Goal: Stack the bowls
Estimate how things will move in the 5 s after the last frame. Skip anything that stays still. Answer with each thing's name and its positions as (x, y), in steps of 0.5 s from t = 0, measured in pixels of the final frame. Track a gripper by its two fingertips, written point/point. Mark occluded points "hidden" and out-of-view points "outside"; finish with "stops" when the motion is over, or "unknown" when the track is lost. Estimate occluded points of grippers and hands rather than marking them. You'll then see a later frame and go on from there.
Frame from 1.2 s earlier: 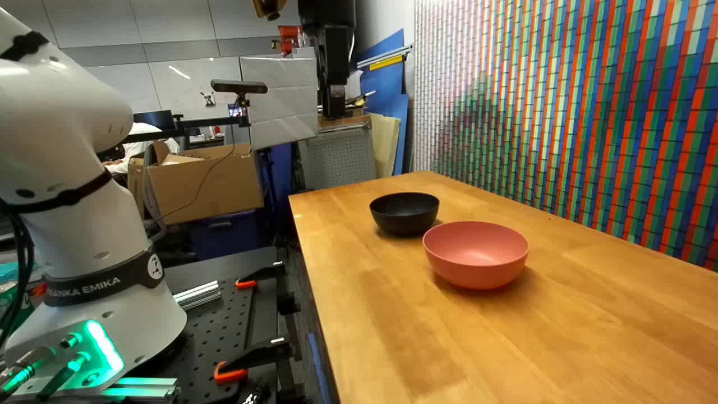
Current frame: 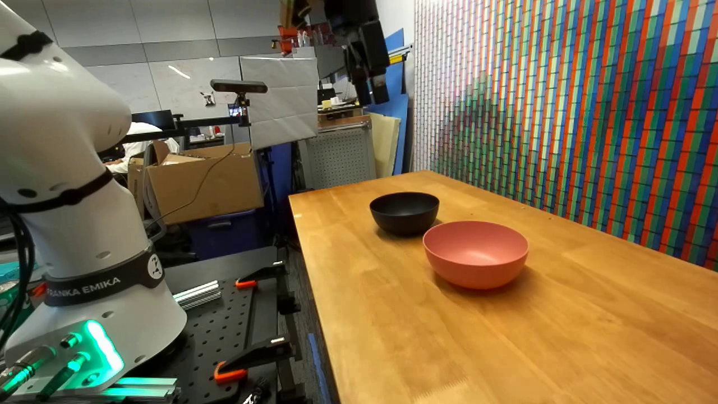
black bowl: (404, 214) (404, 214) (404, 214) (404, 214) (403, 215) (399, 216) (404, 210) (411, 202) (433, 182) (476, 164) (526, 148)
gripper: (383, 103)/(367, 106) (393, 134)/(375, 131) (399, 179)/(381, 175) (425, 199)/(404, 196) (421, 236)/(404, 230) (420, 235)/(414, 232) (426, 220)/(423, 219) (430, 204)/(428, 203) (450, 184)/(448, 184) (513, 150)/(511, 151) (574, 135)/(571, 136)

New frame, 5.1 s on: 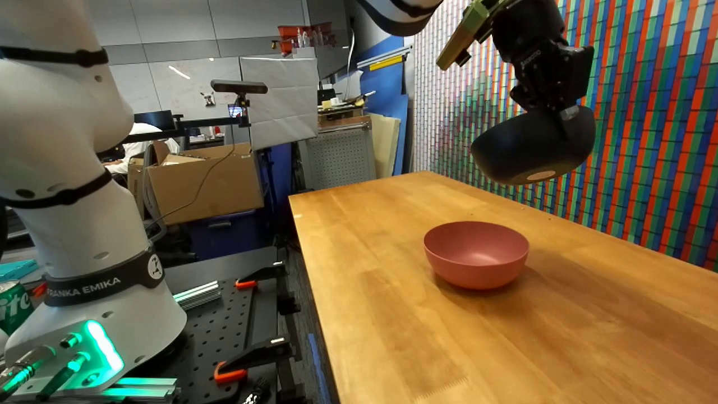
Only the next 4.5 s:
black bowl: (533, 146) (510, 164) (468, 184) (460, 195) (462, 205) (477, 250) stops
gripper: (574, 138)/(571, 139) (540, 171)/(538, 170) (486, 197)/(485, 196) (483, 207)/(481, 206) (485, 216)/(483, 215) (497, 229)/(484, 220) (500, 207)/(473, 190) (476, 164)/(448, 155) (499, 135)/(462, 137) (497, 126)/(460, 130)

